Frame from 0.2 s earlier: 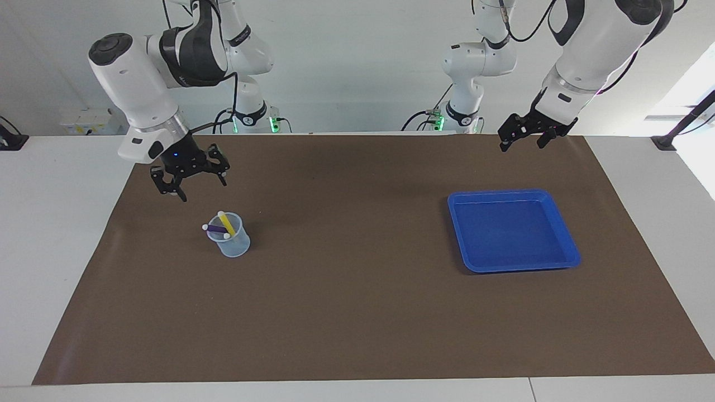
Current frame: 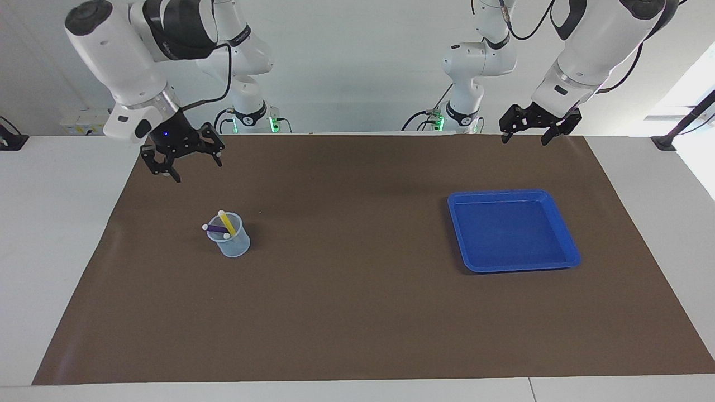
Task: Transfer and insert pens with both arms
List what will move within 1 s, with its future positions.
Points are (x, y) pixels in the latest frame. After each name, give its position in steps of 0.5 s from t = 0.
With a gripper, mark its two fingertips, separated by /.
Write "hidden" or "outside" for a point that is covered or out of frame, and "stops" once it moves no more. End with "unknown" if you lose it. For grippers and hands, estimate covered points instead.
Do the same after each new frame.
robot's right gripper: (181, 181)/(219, 166) (164, 154)/(205, 145) (156, 162)/(196, 156)

